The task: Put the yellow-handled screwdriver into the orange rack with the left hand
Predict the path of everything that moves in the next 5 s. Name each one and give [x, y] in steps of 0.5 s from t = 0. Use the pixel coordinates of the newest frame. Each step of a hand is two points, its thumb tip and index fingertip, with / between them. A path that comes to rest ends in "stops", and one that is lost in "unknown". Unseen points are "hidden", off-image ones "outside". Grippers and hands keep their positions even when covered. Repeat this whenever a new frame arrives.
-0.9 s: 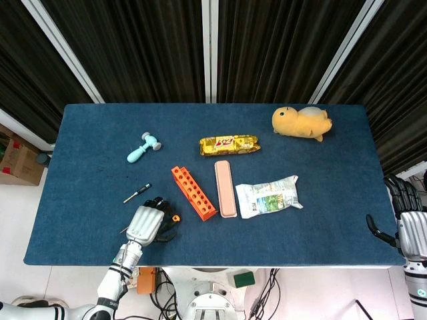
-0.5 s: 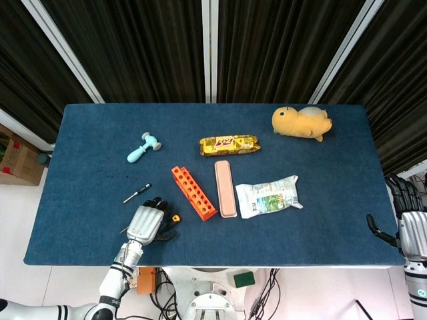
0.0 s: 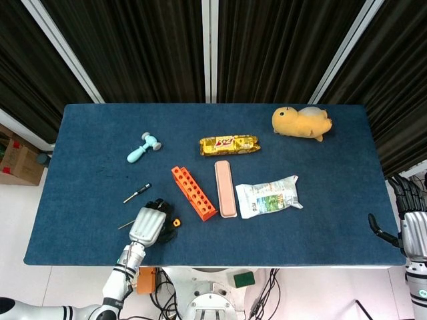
yellow and black screwdriver: [159, 229] [158, 227] [145, 207] [159, 183] [182, 172] [192, 168] [193, 167] [192, 166] [192, 169] [191, 173] [185, 172]
orange rack with holes: [194, 193] [194, 193] [194, 193] [194, 193] [194, 193] [194, 193] [194, 193] [194, 193] [194, 192] [193, 190] [189, 186]
left robot hand: [173, 231]/[171, 213] [173, 228]/[170, 211] [160, 206]/[154, 193] [165, 180]/[159, 166] [187, 167]/[181, 153] [196, 162]/[190, 148] [197, 161]/[191, 147] [196, 161]/[190, 147] [196, 164]/[190, 151] [195, 170]/[192, 157] [187, 169]/[191, 150]

